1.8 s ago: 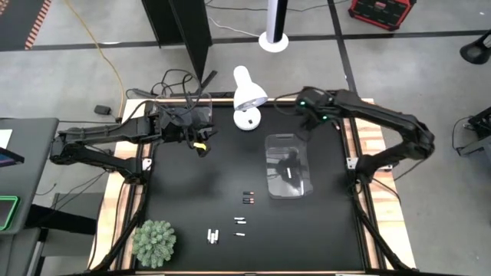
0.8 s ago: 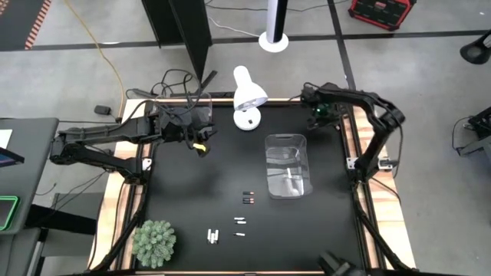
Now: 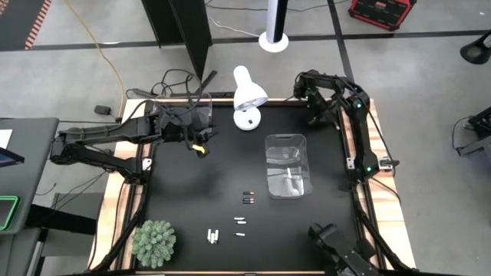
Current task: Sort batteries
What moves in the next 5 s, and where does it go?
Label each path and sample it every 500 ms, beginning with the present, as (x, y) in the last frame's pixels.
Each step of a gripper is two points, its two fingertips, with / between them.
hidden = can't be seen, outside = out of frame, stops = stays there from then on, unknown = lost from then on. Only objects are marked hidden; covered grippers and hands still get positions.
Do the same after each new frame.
black and copper battery: (337, 126) (337, 126) (335, 128) (335, 128) (335, 128) (334, 124) (330, 113) (327, 107) hidden (271, 126) (250, 136)
left gripper: (219, 133)/(215, 126) (219, 133)/(215, 126) (219, 133)/(215, 126) (219, 133)/(215, 126) (219, 133)/(215, 126) (219, 133)/(215, 126) (220, 132)/(216, 125) (221, 130)/(218, 124) (224, 128)/(221, 121) (229, 132)/(227, 122) (237, 143)/(237, 128)
right gripper: (331, 132)/(340, 127) (331, 130)/(339, 126) (332, 130)/(336, 126) (332, 130)/(336, 126) (333, 129)/(336, 126) (331, 125)/(335, 122) (328, 114)/(332, 111) (317, 107)/(321, 104) (297, 112)/(299, 109) (270, 127)/(271, 124) (249, 138)/(249, 135)

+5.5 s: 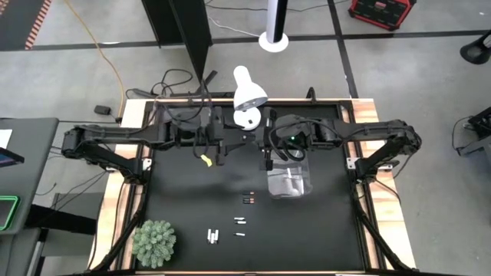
black and copper battery: (245, 137) (244, 137) (244, 137) (236, 134) (213, 120) hidden hidden hidden hidden (196, 116) (196, 116)
left gripper: (246, 143)/(245, 127) (246, 142)/(245, 130) (244, 139)/(244, 135) (237, 136)/(236, 132) (211, 119)/(208, 116) (203, 108)/(200, 106) (207, 108)/(203, 105) (212, 117)/(207, 112) (217, 133)/(213, 126) (222, 148)/(220, 140) (221, 164)/(219, 156)
right gripper: (244, 140)/(244, 136) (243, 140)/(243, 136) (244, 141)/(244, 134) (247, 146)/(246, 129) (248, 154)/(248, 134) (252, 170)/(255, 153) (259, 179)/(260, 164) (262, 183)/(264, 168) (262, 186)/(264, 171) (262, 190)/(264, 175) (258, 193)/(260, 179)

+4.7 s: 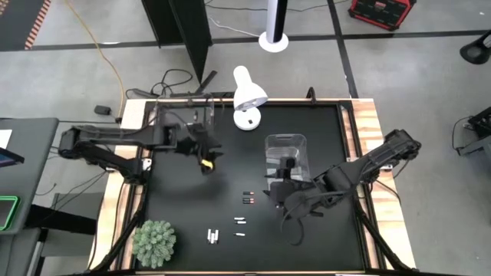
black and copper battery: (249, 202) hidden hidden hidden hidden hidden hidden hidden (243, 223) stops
left gripper: (224, 154)/(222, 146) (219, 171)/(217, 163) (213, 188)/(212, 179) (208, 205)/(207, 196) (213, 197)/(212, 187) (217, 188)/(216, 179) (220, 181)/(218, 172) (219, 178)/(217, 169) (219, 174)/(217, 165) (219, 177)/(218, 168) (220, 182)/(220, 173)
right gripper: (262, 191)/(264, 176) (256, 195)/(257, 181) (249, 199)/(250, 187) (242, 202)/(243, 192) (243, 202)/(244, 191) (244, 202)/(245, 191) (245, 201)/(245, 191) (245, 199)/(245, 192) (245, 197)/(245, 192) (237, 192)/(237, 188) (229, 187)/(229, 183)

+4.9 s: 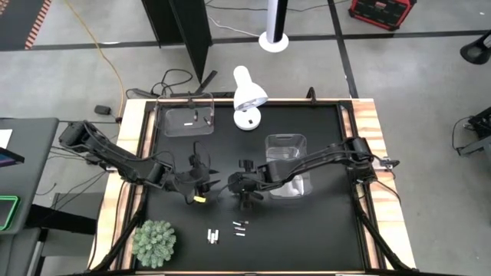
left gripper: (220, 180)/(219, 172) (222, 187)/(222, 178) (224, 184)/(223, 176) (224, 181)/(223, 176) (224, 179)/(223, 175) (219, 160)/(217, 157) (187, 122)/(184, 119) (184, 116)/(181, 113) (186, 117)/(182, 112) (190, 122)/(186, 116) (194, 128)/(189, 121)
right gripper: (229, 187)/(229, 183) (225, 183)/(225, 180) (224, 181)/(224, 177) (222, 180)/(222, 176) (222, 182)/(222, 174) (224, 182)/(225, 171) (224, 180)/(224, 168) (222, 180)/(223, 168) (222, 180)/(222, 168) (228, 188)/(229, 176) (235, 197)/(236, 185)

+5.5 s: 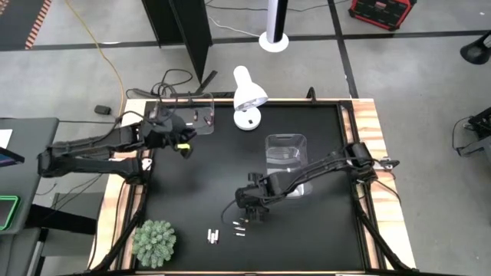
left gripper: (197, 133)/(193, 126) (201, 140)/(198, 134) (203, 144)/(200, 138) (209, 159)/(207, 153) (217, 180)/(216, 173) (220, 187)/(220, 180) stops
right gripper: (242, 205)/(243, 194) (246, 208)/(248, 200) (247, 207)/(249, 202) (240, 203)/(242, 199) (228, 196)/(229, 192) (218, 188)/(218, 184) stops

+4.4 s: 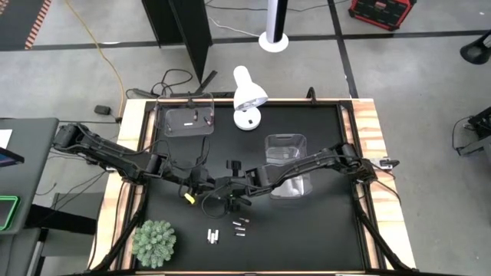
black and copper battery: hidden hidden hidden hidden hidden (215, 165) (196, 133) hidden hidden hidden hidden
left gripper: (220, 187)/(220, 181) (221, 186)/(221, 182) (221, 186)/(221, 182) (221, 186)/(221, 182) (221, 182)/(220, 178) (216, 167)/(215, 164) (194, 132)/(191, 129) (180, 124)/(177, 121) (181, 125)/(178, 122) (182, 126)/(177, 120) (185, 125)/(180, 119)
right gripper: (217, 186)/(218, 182) (217, 186)/(218, 182) (217, 186)/(218, 182) (217, 188)/(218, 178) (219, 187)/(220, 175) (224, 183)/(226, 169) (230, 181)/(234, 166) (232, 183)/(236, 168) stops

